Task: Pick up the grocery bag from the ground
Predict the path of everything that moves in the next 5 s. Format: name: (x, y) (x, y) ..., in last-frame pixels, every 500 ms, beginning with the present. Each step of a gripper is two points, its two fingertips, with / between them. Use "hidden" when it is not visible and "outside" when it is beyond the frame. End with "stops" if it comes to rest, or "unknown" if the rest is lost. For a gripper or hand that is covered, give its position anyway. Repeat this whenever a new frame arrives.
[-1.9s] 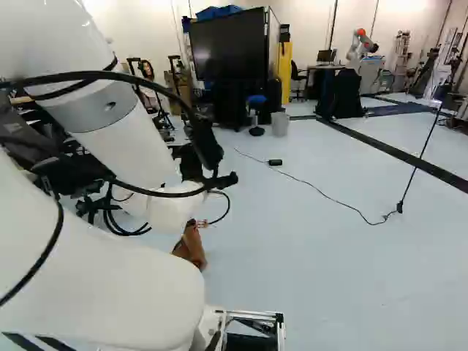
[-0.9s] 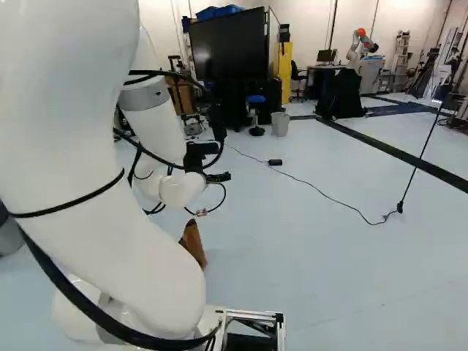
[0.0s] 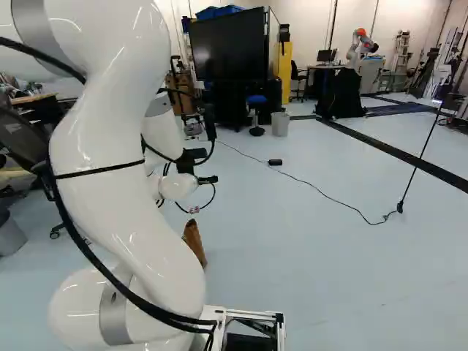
black robot gripper: (181, 179)/(208, 180) (178, 186)/(207, 186) (174, 193)/(204, 192) (170, 203)/(200, 200) (165, 213)/(196, 208) (163, 225)/(193, 220) (161, 236)/(189, 231) (161, 241)/(188, 236) (163, 244)/(189, 239) (166, 246)/(189, 242) (170, 248)/(188, 244)

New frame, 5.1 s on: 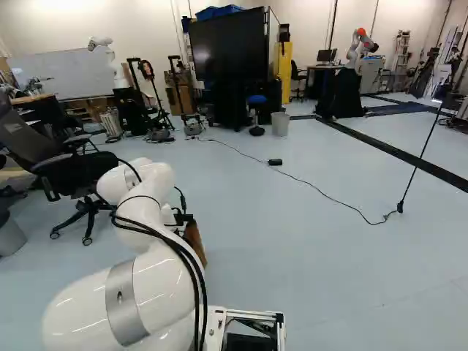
brown paper grocery bag: (186, 250) (186, 250) (185, 249) (183, 246) (181, 243) (179, 241) (178, 239) (178, 238) (179, 237) stops
black robot gripper: (170, 248)/(188, 244) (177, 246)/(181, 245) (176, 244)/(180, 243) (174, 241)/(178, 240) (172, 239)/(176, 238) (170, 236)/(174, 236) (170, 234)/(173, 234) (170, 233)/(173, 232) (170, 231)/(174, 231) (171, 230)/(175, 229) (173, 228)/(177, 227)

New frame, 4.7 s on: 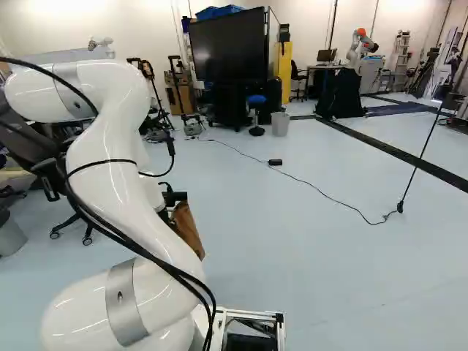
brown paper grocery bag: (181, 235) (182, 234) (185, 232) (187, 230) (189, 229) (190, 227) (193, 221) (196, 213) (204, 198) (215, 185) (223, 179)
black robot gripper: (172, 229)/(175, 228) (174, 227)/(177, 226) (176, 225)/(179, 224) (178, 222)/(182, 221) (180, 220)/(183, 220) (181, 218)/(185, 218) (186, 213)/(189, 212) (192, 205)/(195, 204) (198, 191)/(202, 191) (204, 180)/(208, 180) (208, 174)/(212, 174)

